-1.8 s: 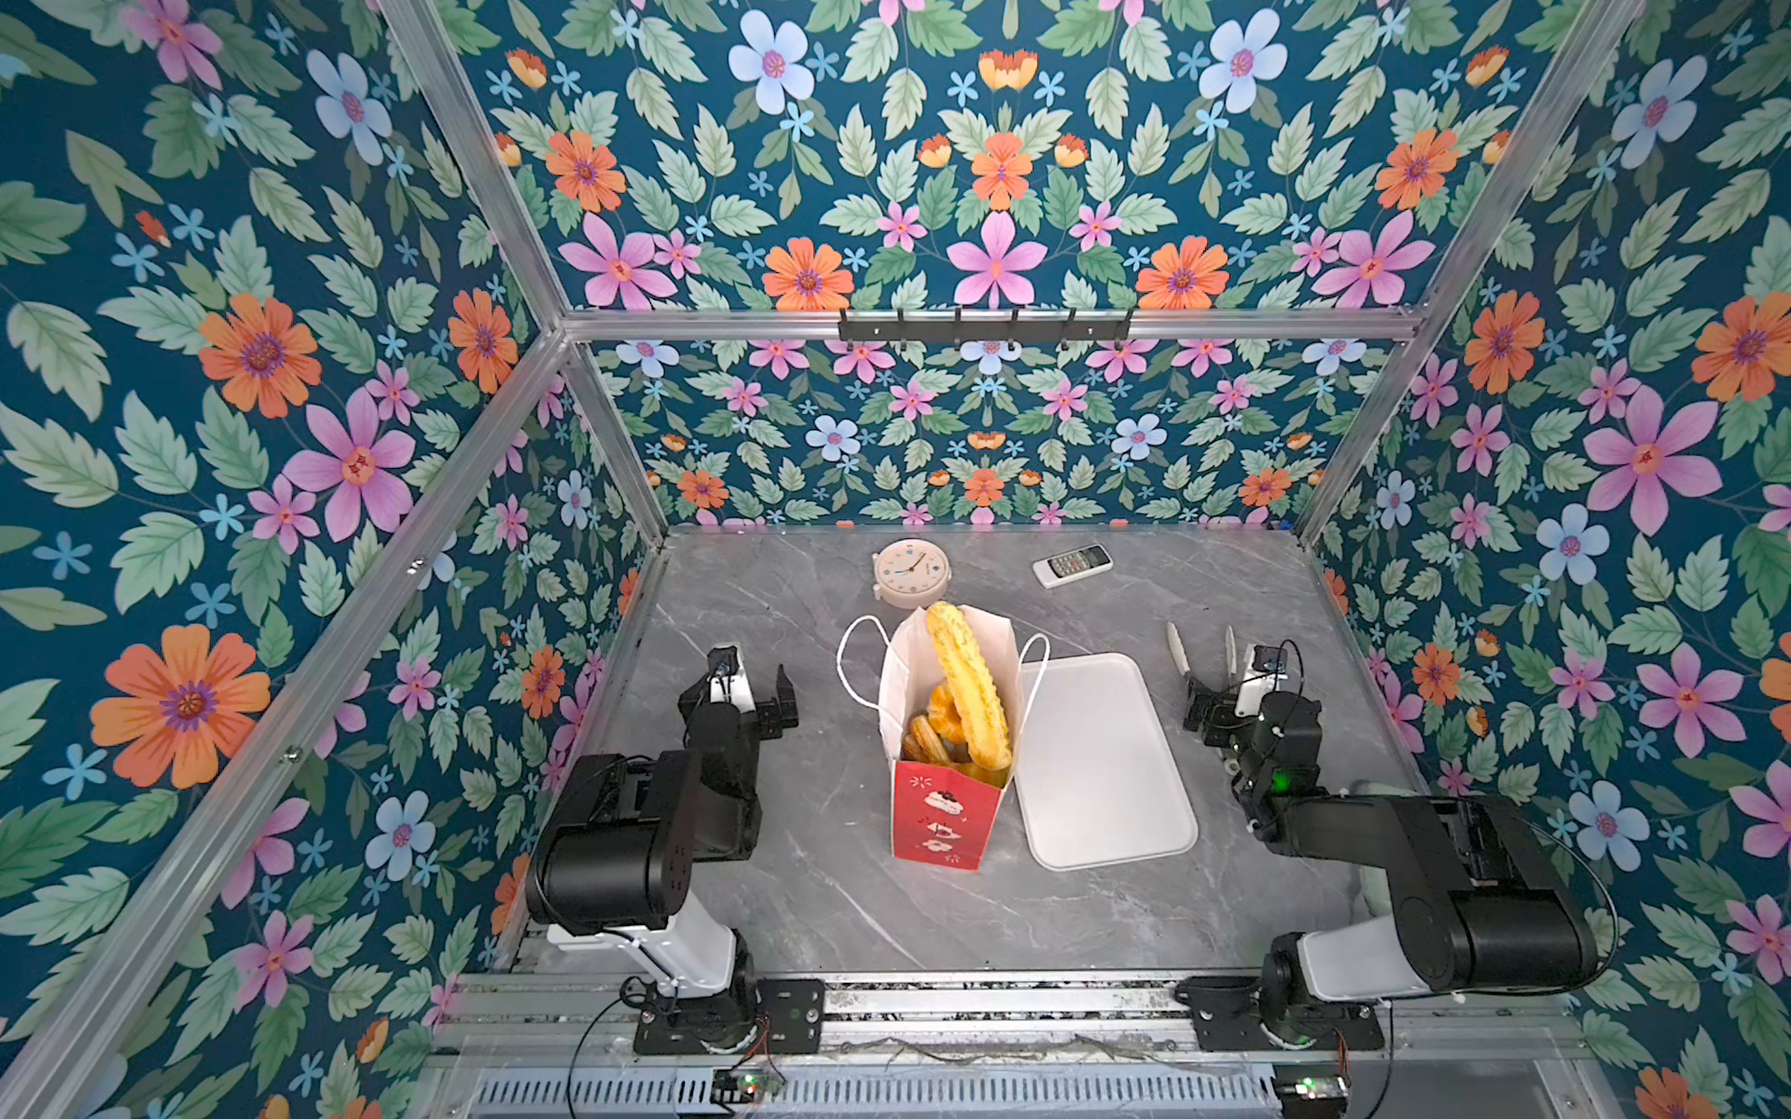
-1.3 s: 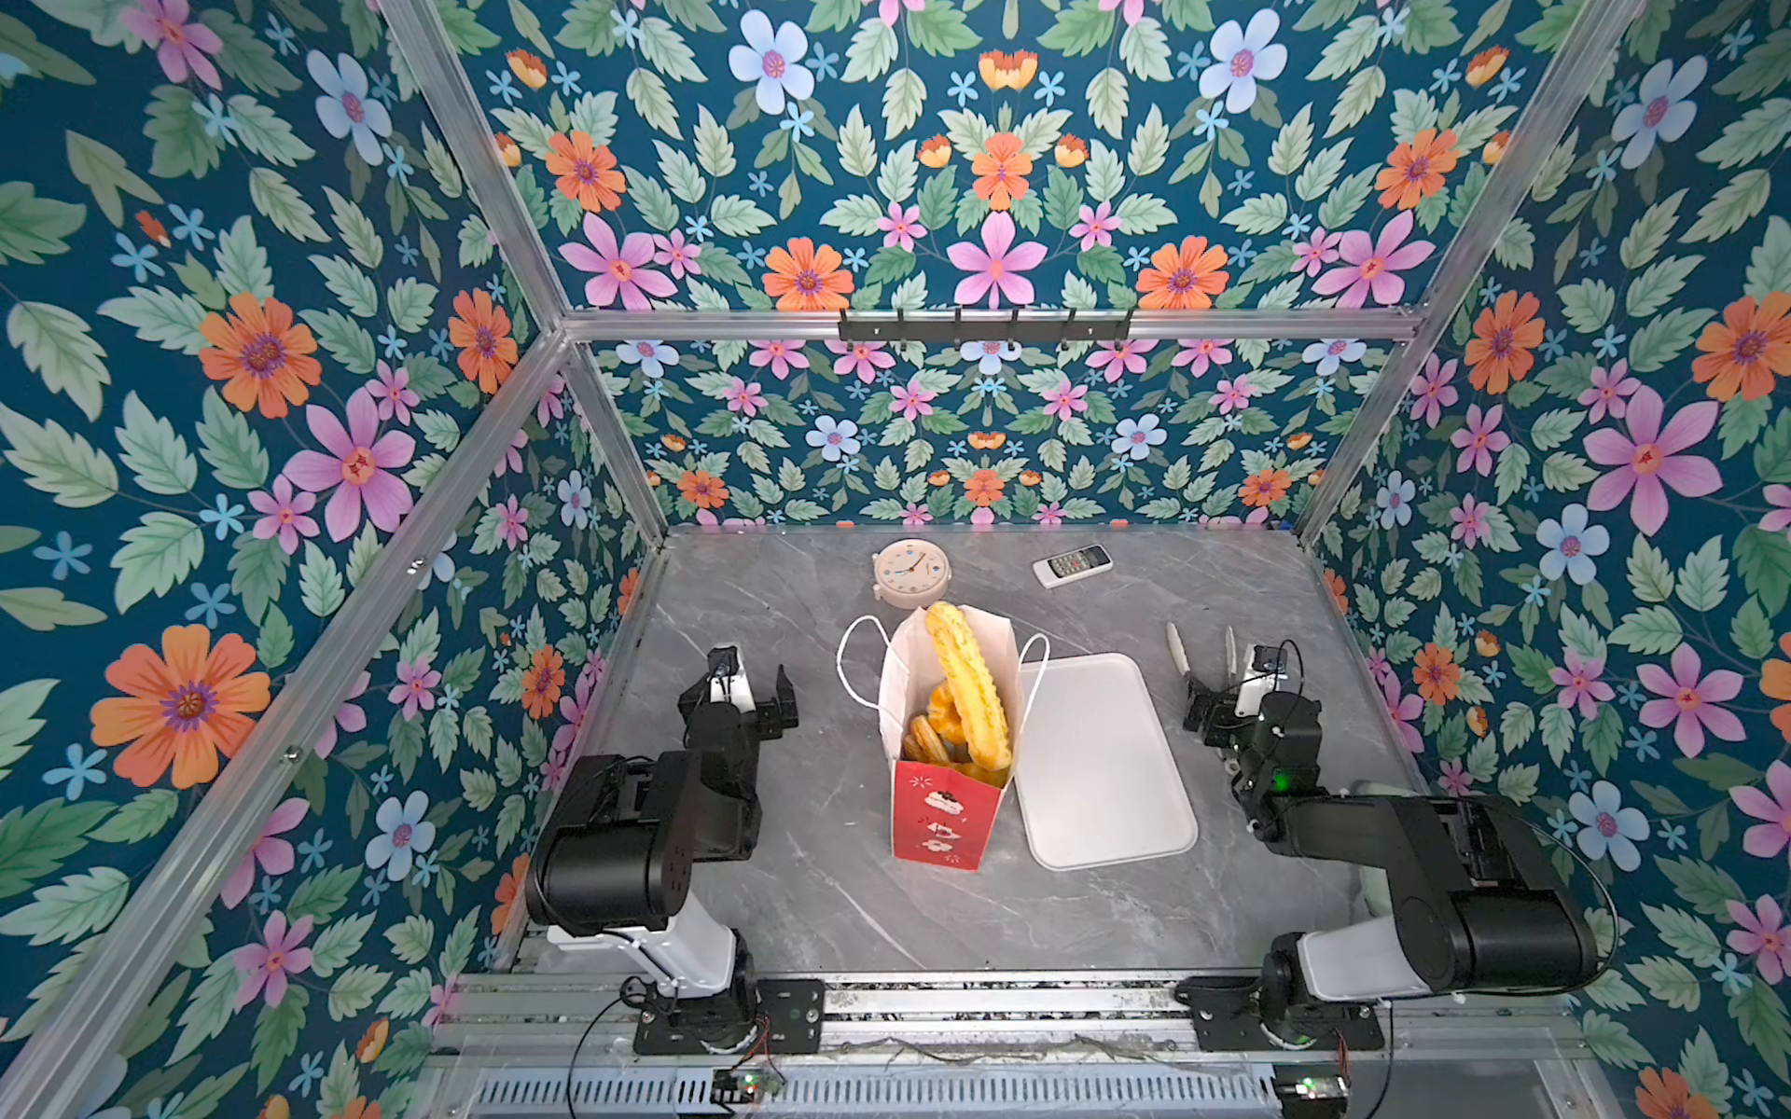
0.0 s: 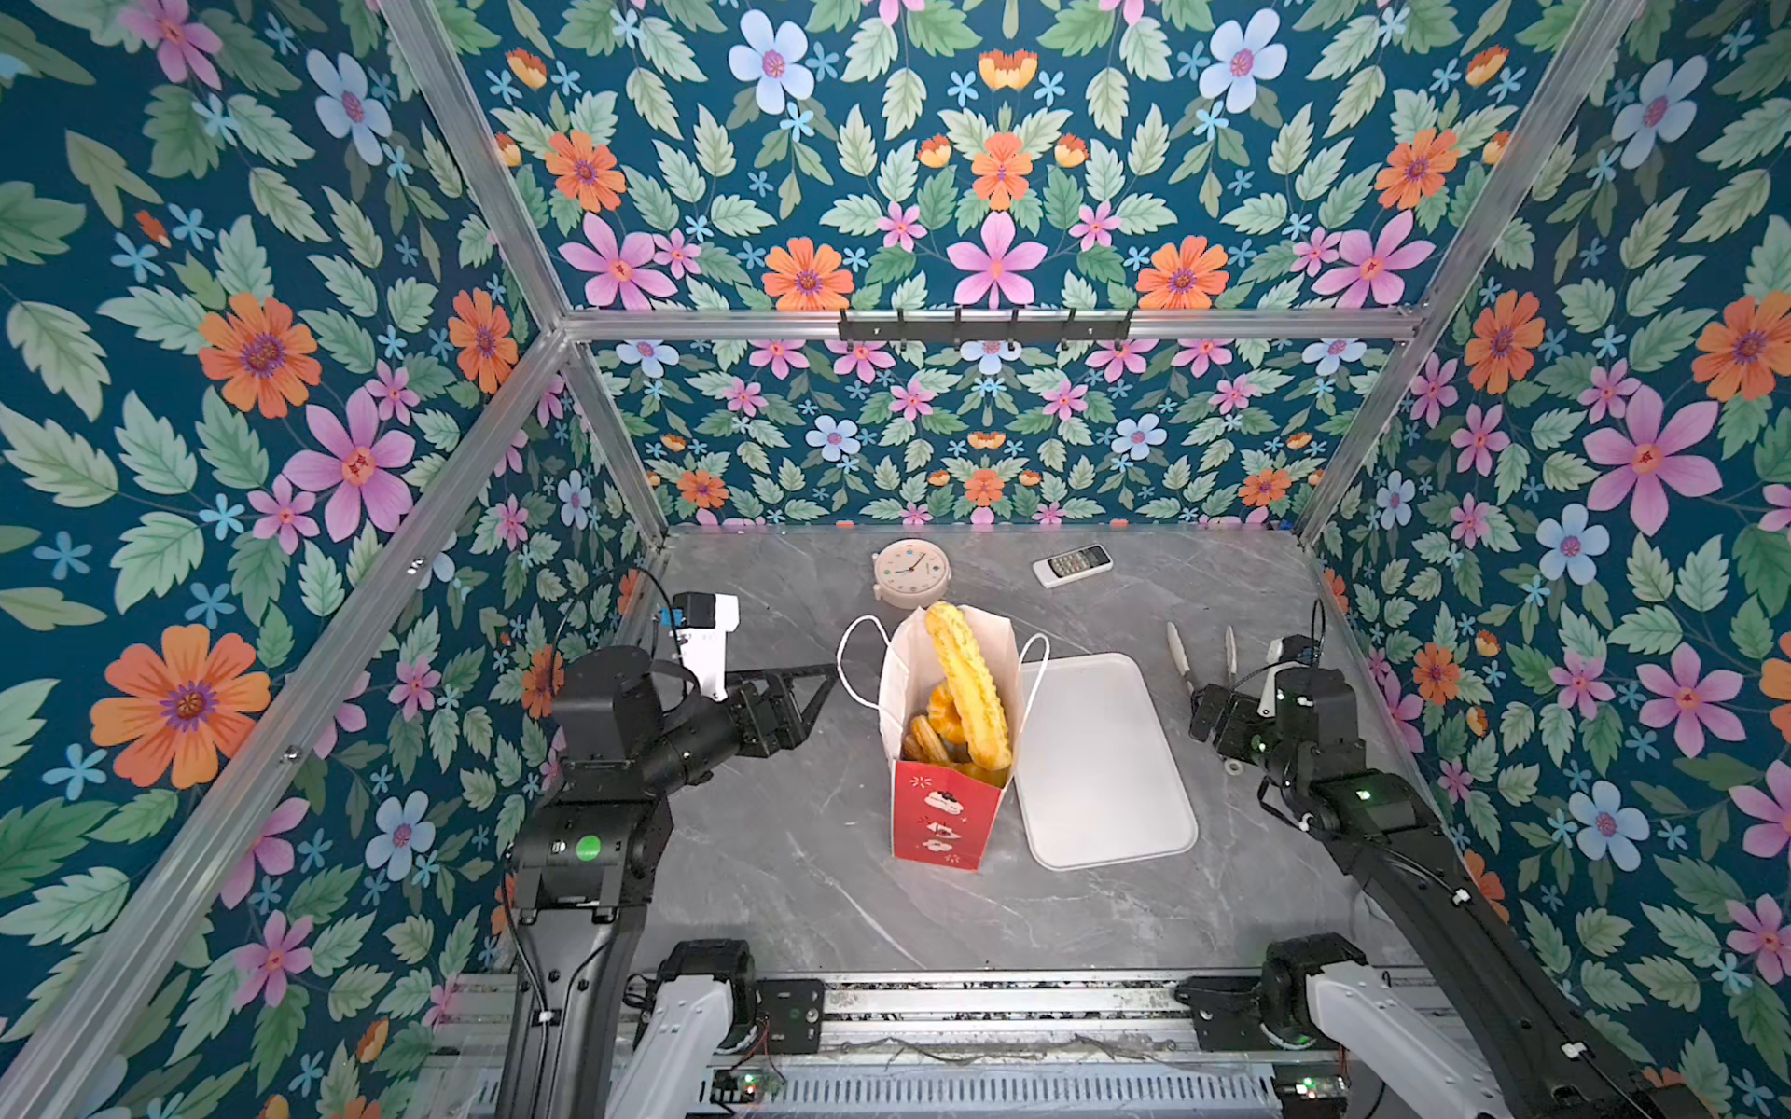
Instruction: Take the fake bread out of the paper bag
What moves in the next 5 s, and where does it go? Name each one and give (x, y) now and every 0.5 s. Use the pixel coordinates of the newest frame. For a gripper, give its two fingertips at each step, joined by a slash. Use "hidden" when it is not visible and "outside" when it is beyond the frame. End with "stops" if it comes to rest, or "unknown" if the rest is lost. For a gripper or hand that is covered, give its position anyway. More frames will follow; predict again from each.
red and white paper bag: (951, 741) (951, 741) (951, 741) (944, 739) (927, 734) (889, 703) (866, 685) stops
long ridged bread: (968, 691) (968, 691) (968, 691) (964, 690) (953, 689) (923, 654) (901, 634) (910, 637) (915, 646) (925, 662) (932, 672)
ring-shaped bread: (949, 719) (949, 719) (949, 719) (943, 717) (929, 712) (898, 680) hidden hidden hidden hidden hidden
white-tipped tongs: (1214, 694) (1214, 694) (1214, 694) (1214, 694) (1214, 694) (1214, 694) (1214, 694) (1217, 697) (1220, 702) (1110, 732) (1047, 792)
left gripper: (834, 666)/(834, 677) (863, 659)/(863, 680) (893, 653)/(893, 682) (898, 657)/(898, 671) (891, 650)/(891, 662) (881, 619)/(881, 630) (886, 605)/(886, 616) (893, 614)/(893, 626) (898, 627)/(898, 638) (915, 646)/(915, 657) (926, 658)/(926, 669)
right gripper: (1195, 699)/(1257, 702) (1191, 708)/(1254, 711) (1187, 717)/(1251, 720) (1186, 719)/(1250, 722) (1184, 719)/(1248, 722) (1192, 705)/(1251, 707) (1195, 699)/(1250, 699) (1196, 701)/(1243, 701) (1206, 705)/(1234, 705) (1102, 742)/(1129, 734) (1040, 805)/(1063, 788)

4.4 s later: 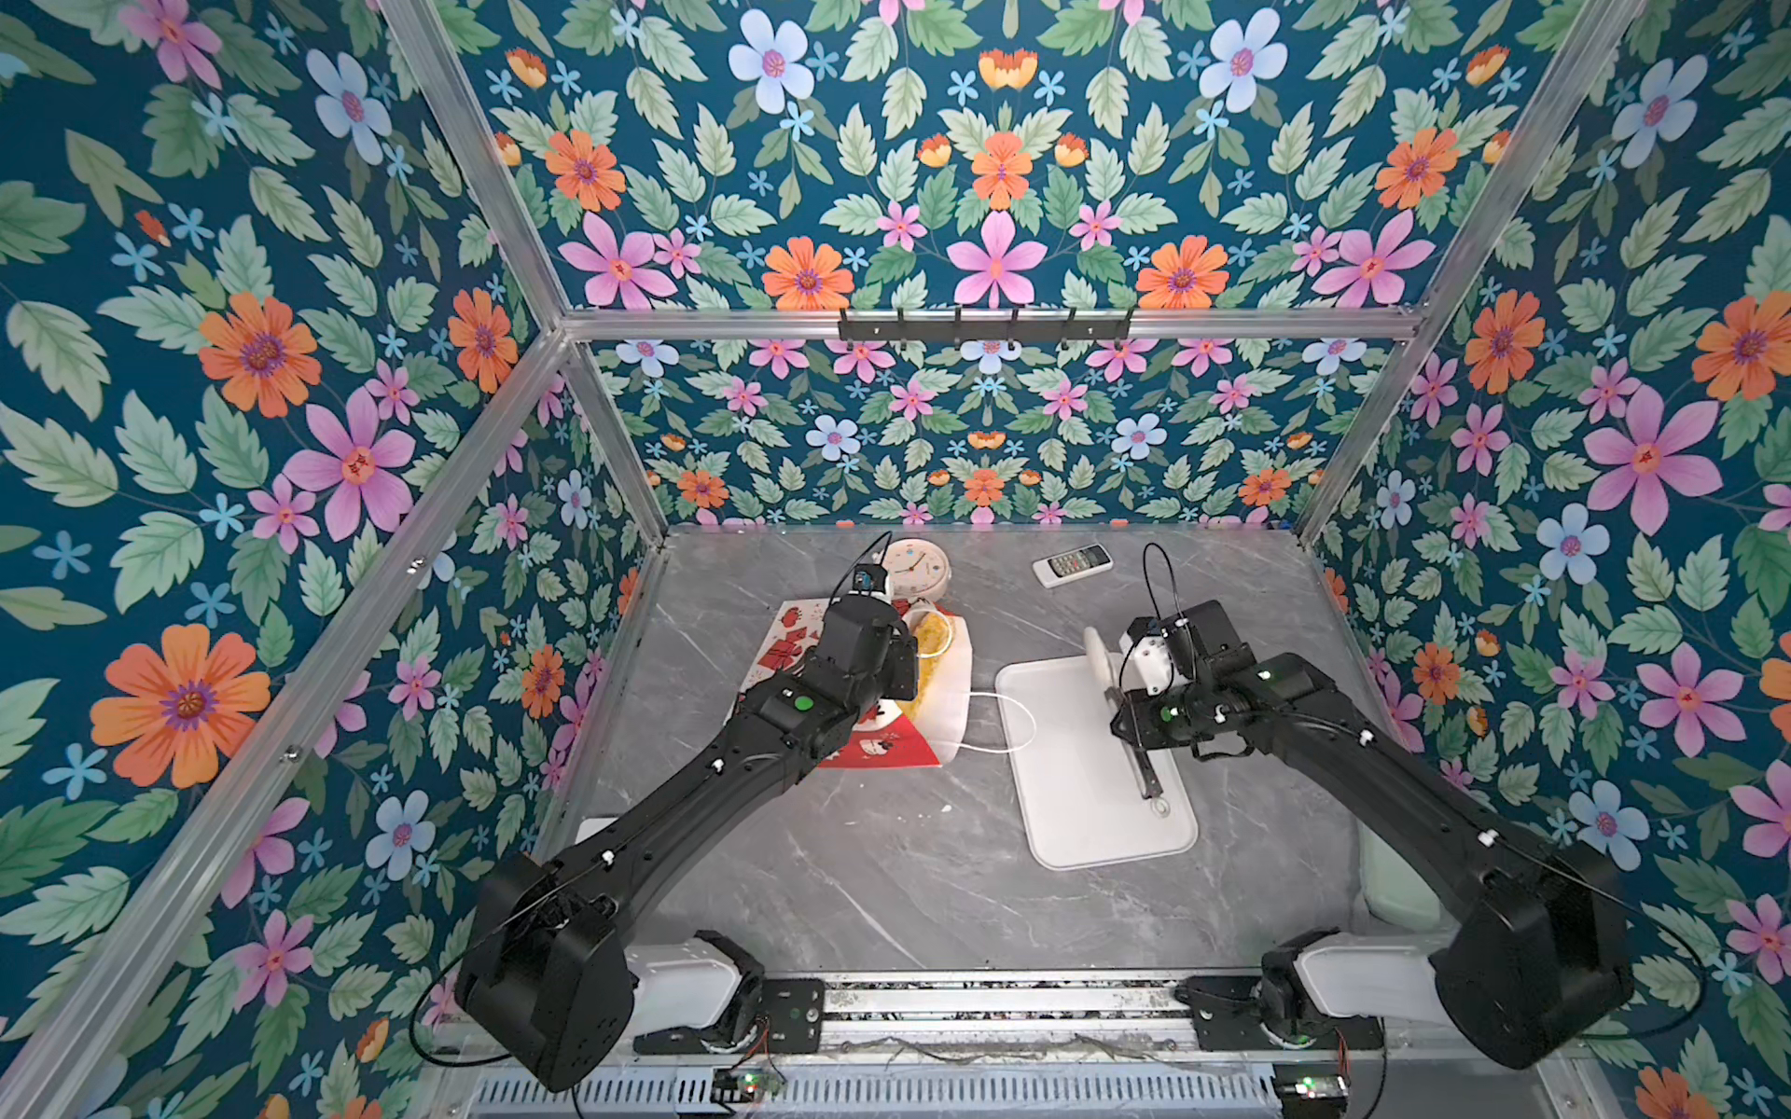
long ridged bread: (923, 660) (932, 671) (932, 674) (932, 674) (932, 674) (932, 674) (935, 671) (945, 669) (993, 667) (1072, 664) (1147, 666)
white-tipped tongs: (1125, 716) (1049, 797) (1035, 769) (1007, 755) (1005, 742) (995, 720) (990, 713) (1006, 717) (1063, 729) (1131, 729) (1187, 733)
right gripper: (1117, 725)/(1145, 719) (1044, 811)/(1066, 794) (1027, 781)/(1049, 764) (1007, 769)/(1024, 750) (996, 753)/(1016, 731) (981, 731)/(1003, 712) (978, 725)/(998, 708) (996, 731)/(1016, 714) (1055, 744)/(1077, 730) (1119, 743)/(1142, 730) (1170, 741)/(1195, 730)

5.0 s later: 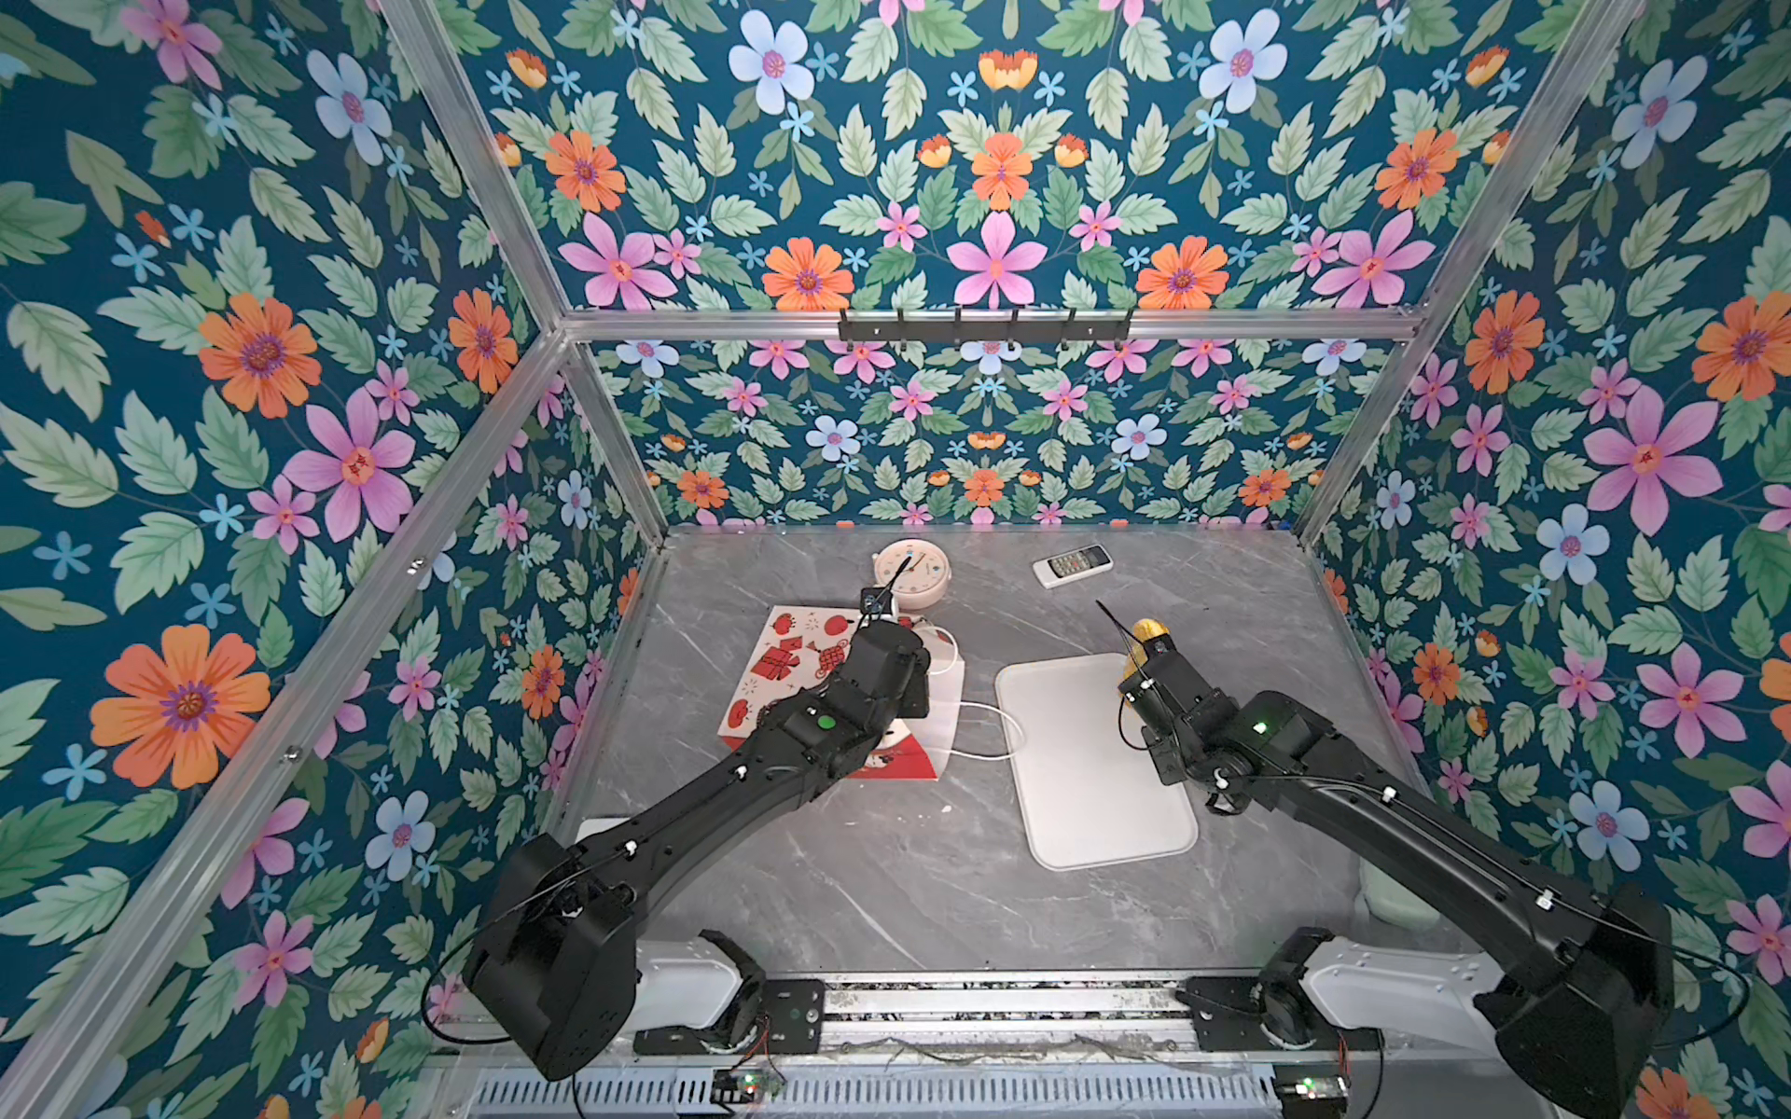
long ridged bread: (1147, 666) (1117, 680) (1105, 700) (1093, 721) (1082, 735) (1073, 732) (1063, 716) (1059, 709) (1063, 711) (1077, 712) (1086, 713)
white-tipped tongs: (1187, 733) (1153, 747) (1141, 768) (1129, 790) (1128, 811) (1132, 809) (1123, 778) (1115, 752) (1107, 732) (1117, 729) (1128, 770)
right gripper: (1170, 741)/(1195, 730) (1136, 755)/(1161, 744) (1123, 779)/(1149, 766) (1110, 803)/(1138, 787) (1111, 824)/(1140, 806) (1117, 820)/(1147, 801) (1103, 787)/(1137, 768) (1096, 759)/(1131, 742) (1090, 744)/(1126, 727) (1098, 742)/(1134, 727) (1112, 782)/(1146, 767)

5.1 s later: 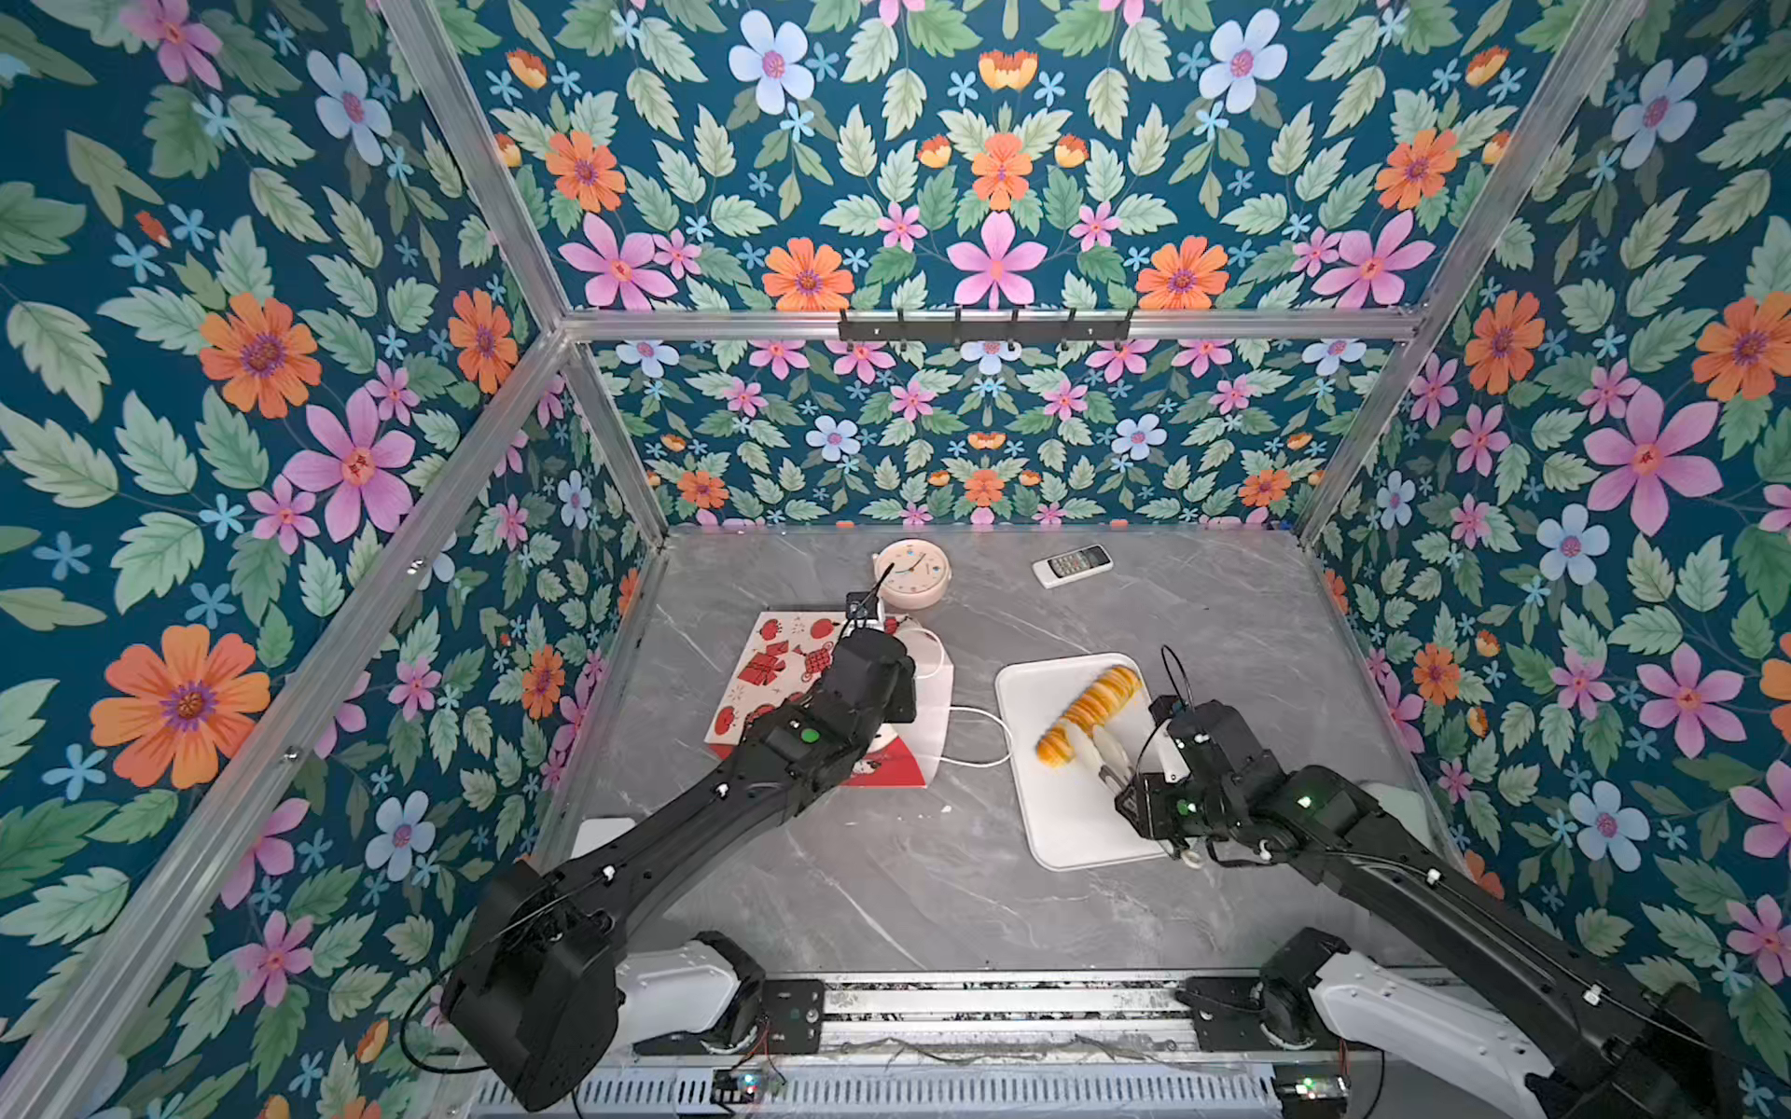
ring-shaped bread: hidden hidden hidden hidden hidden hidden hidden hidden hidden (935, 700) (1030, 732)
white-tipped tongs: (1130, 792) (1114, 797) (1097, 758) (1049, 774) (993, 781) (959, 768) (942, 749) (921, 742) (935, 747) (1002, 758) (1108, 787)
left gripper: (907, 674)/(907, 685) (907, 677)/(907, 688) (904, 680)/(904, 691) (898, 688)/(898, 699) (884, 713)/(884, 725) (899, 699)/(899, 710) stops
right gripper: (1117, 803)/(1150, 786) (1100, 808)/(1133, 792) (1086, 775)/(1119, 758) (1036, 789)/(1067, 768) (977, 794)/(1005, 769) (948, 787)/(976, 760) (942, 766)/(967, 744) (927, 761)/(949, 742) (937, 762)/(957, 745) (993, 775)/(1016, 758) (1099, 803)/(1122, 786)

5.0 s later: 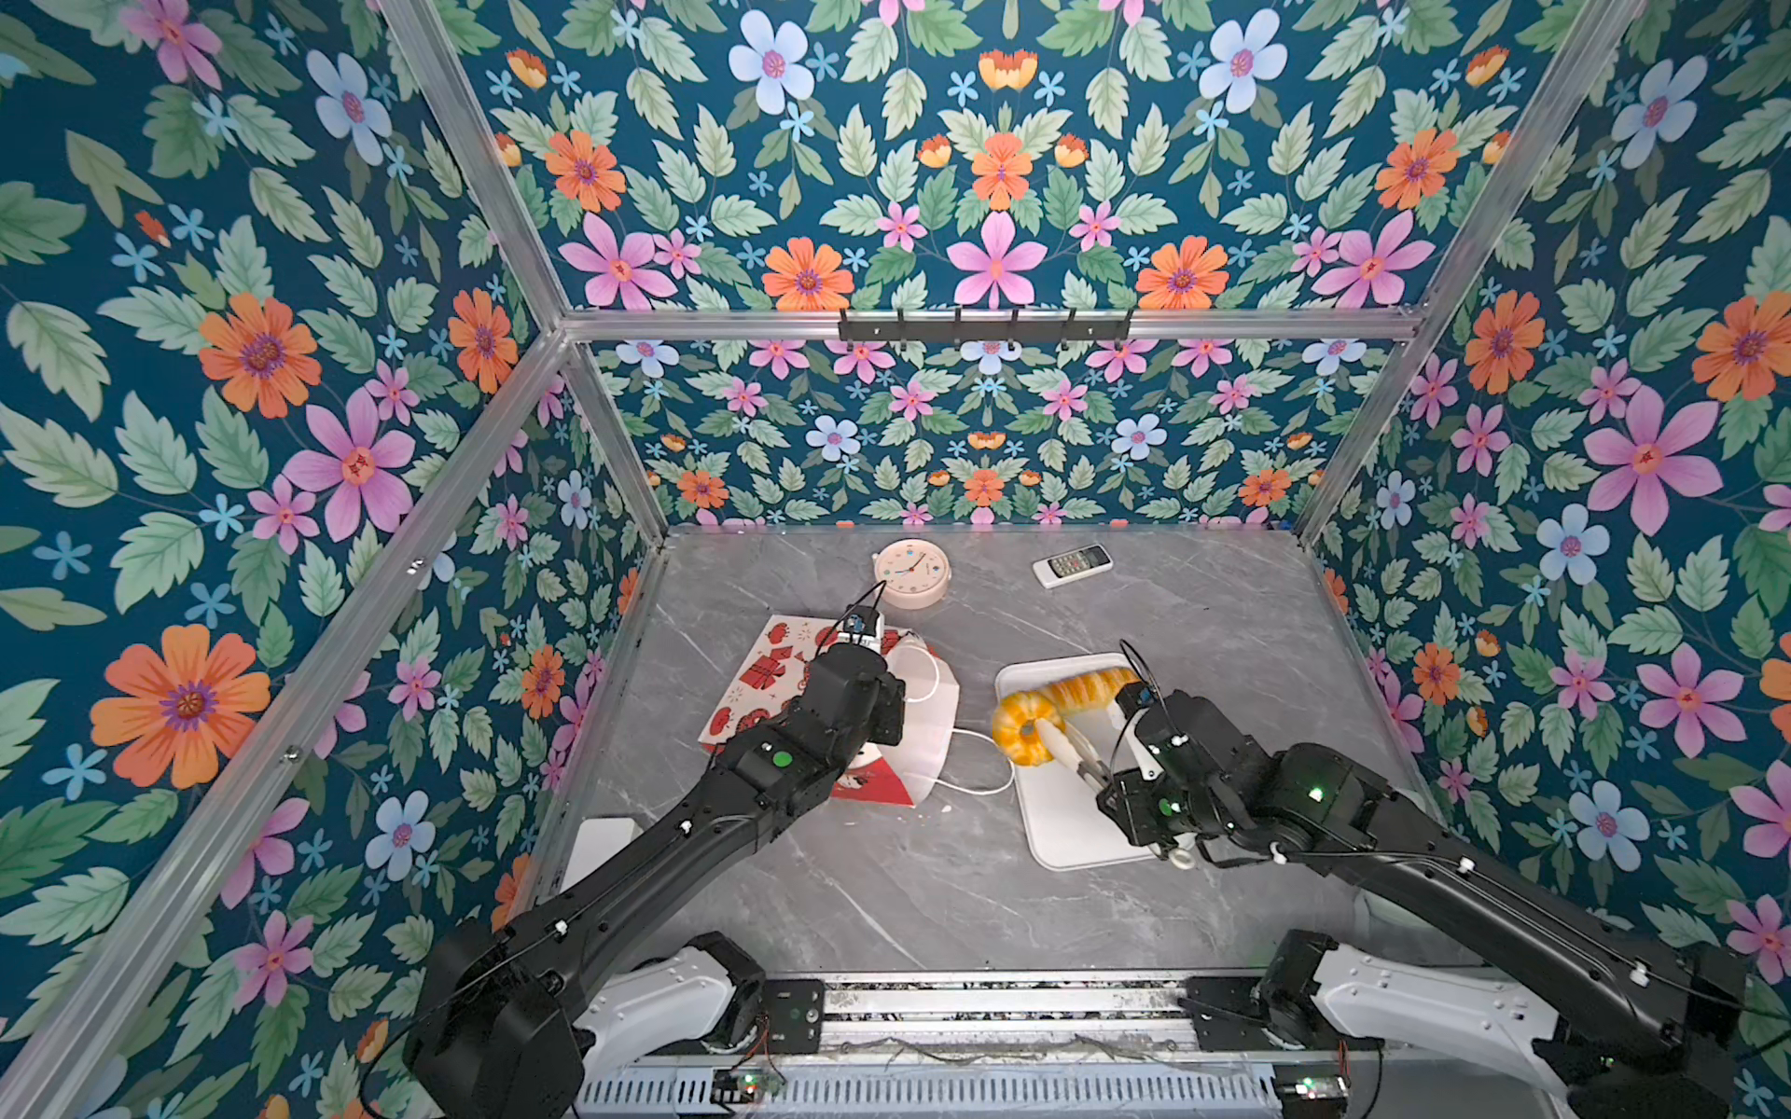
ring-shaped bread: (1027, 727) (1062, 776) (1063, 778) (1063, 778) hidden hidden hidden hidden hidden (1063, 778) (1063, 778)
triangular brown pastry: hidden hidden hidden hidden hidden hidden hidden hidden hidden (954, 716) (1013, 730)
white-tipped tongs: (1105, 783) (1134, 821) (1118, 807) (1061, 794) (949, 797) (928, 775) (910, 764) (908, 757) (959, 768) (1009, 778) (1087, 800)
left gripper: (895, 688)/(895, 699) (893, 692)/(893, 703) (895, 696)/(895, 707) (896, 709)/(896, 721) (892, 734)/(892, 745) (902, 725)/(902, 736) (904, 725)/(904, 736) (903, 722)/(903, 733) (900, 707)/(900, 718) (897, 692)/(897, 703) (893, 688)/(893, 699)
right gripper: (1097, 800)/(1119, 783) (1122, 833)/(1145, 815) (1104, 822)/(1133, 800) (1048, 814)/(1079, 788) (938, 817)/(963, 789) (922, 797)/(947, 770) (916, 784)/(938, 763) (918, 777)/(938, 760) (962, 786)/(983, 769) (1006, 796)/(1028, 779) (1078, 813)/(1101, 798)

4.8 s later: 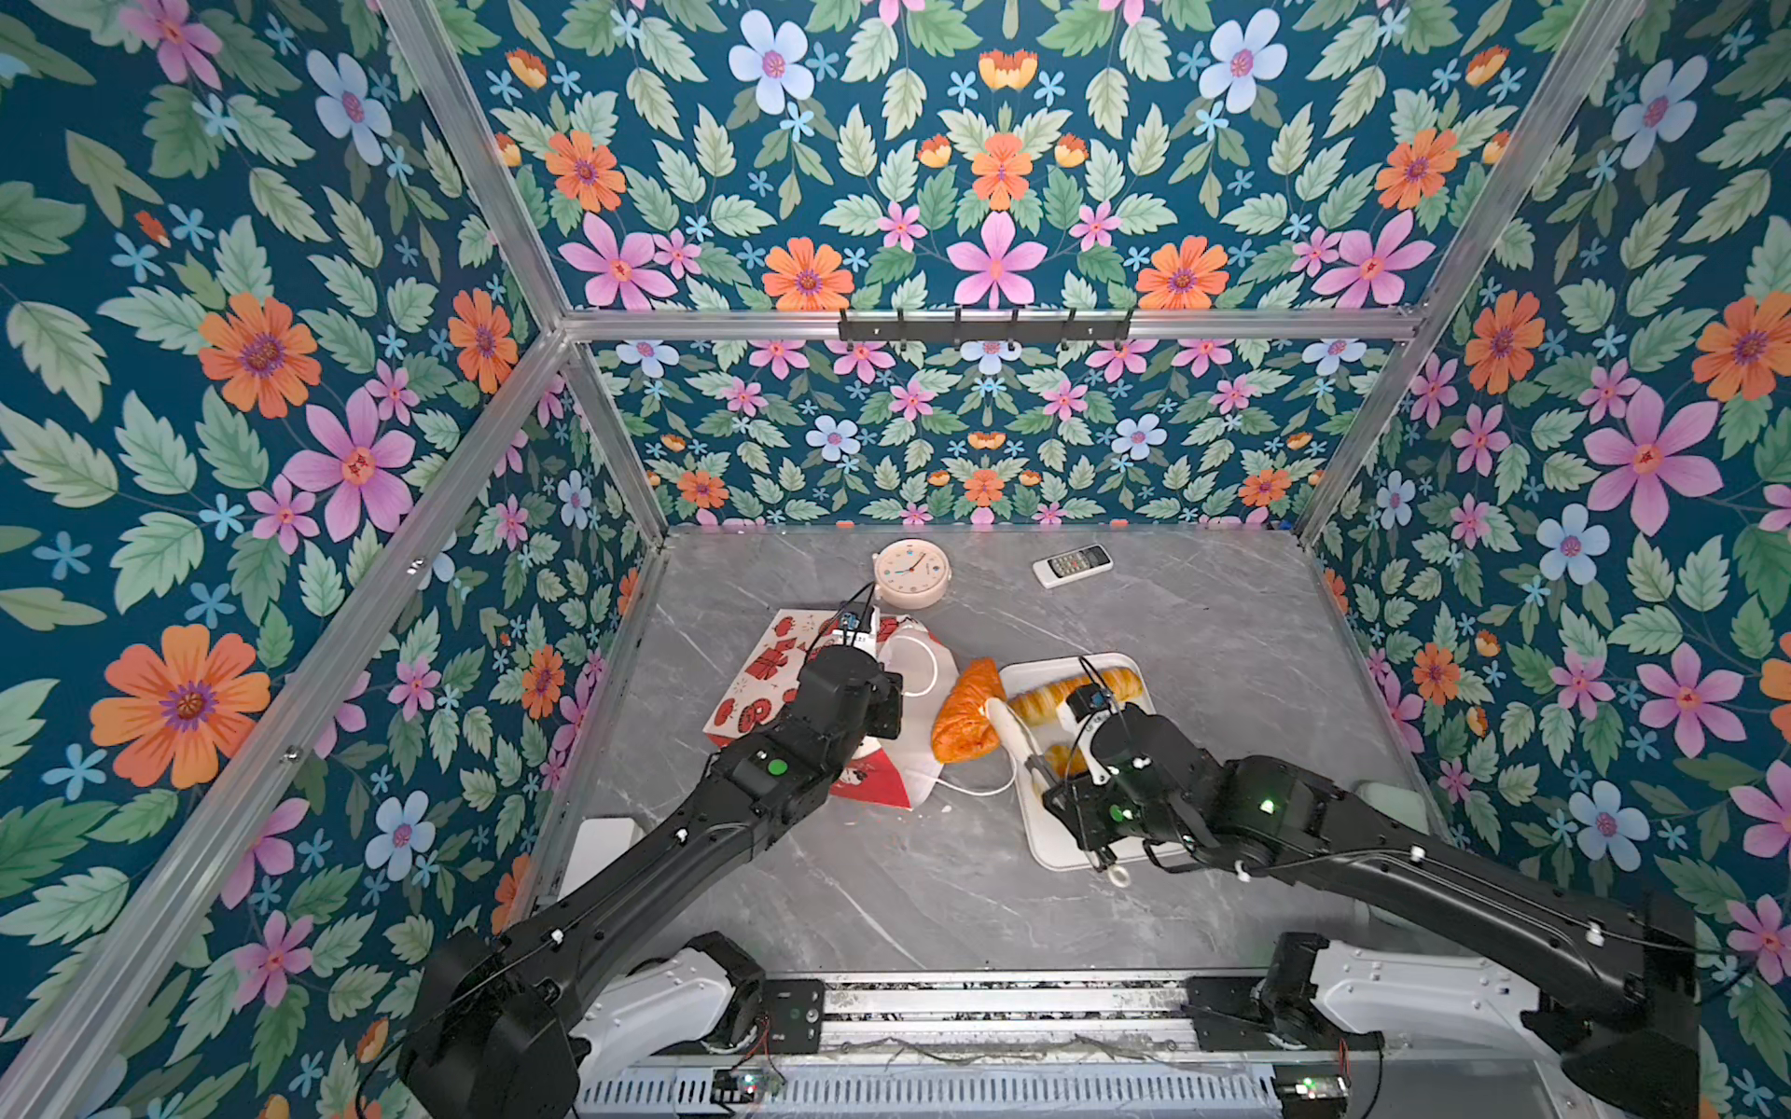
triangular brown pastry: (971, 716) (1075, 751) (1140, 776) stops
white-tipped tongs: (1052, 789) (1139, 817) (1192, 838) (1167, 826) (1175, 816) (1089, 798) (985, 807) (958, 804) (931, 800) (953, 803) (936, 798)
right gripper: (1044, 803)/(1066, 786) (1129, 828)/(1153, 815) (1180, 845)/(1205, 834) (1153, 832)/(1180, 821) (1161, 826)/(1193, 812) (1075, 814)/(1106, 793) (971, 827)/(996, 799) (945, 825)/(970, 797) (920, 823)/(945, 795) stops

